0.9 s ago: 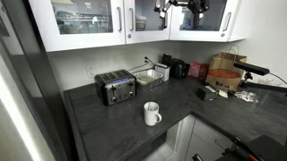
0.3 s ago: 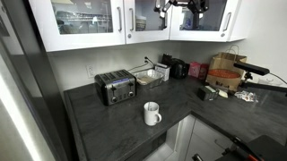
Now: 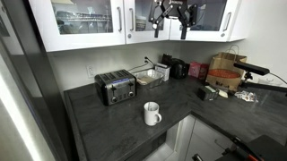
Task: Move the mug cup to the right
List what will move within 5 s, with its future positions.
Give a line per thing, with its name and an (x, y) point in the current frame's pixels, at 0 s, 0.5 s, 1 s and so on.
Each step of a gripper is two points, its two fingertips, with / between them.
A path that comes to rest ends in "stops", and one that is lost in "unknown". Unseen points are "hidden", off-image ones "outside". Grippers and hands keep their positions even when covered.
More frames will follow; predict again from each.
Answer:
white mug: (152, 114) (152, 114) (152, 114) (152, 114) (152, 114) (152, 114) (152, 114) (153, 113) (158, 110) (169, 105) (170, 105)
gripper: (181, 39)/(157, 37) (170, 68)/(151, 66) (167, 87)/(151, 87) (170, 102)/(155, 101) (167, 106)/(153, 104) (165, 109)/(152, 108) (161, 111)/(155, 111) (159, 109)/(157, 109) (165, 106)/(164, 106) (176, 102)/(175, 102) (177, 102)/(175, 102)

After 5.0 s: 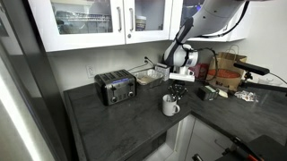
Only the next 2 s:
gripper: (177, 102)/(175, 102) (176, 104)/(175, 103) (176, 105)/(175, 104) (178, 101)/(170, 98) (179, 87)/(165, 84)

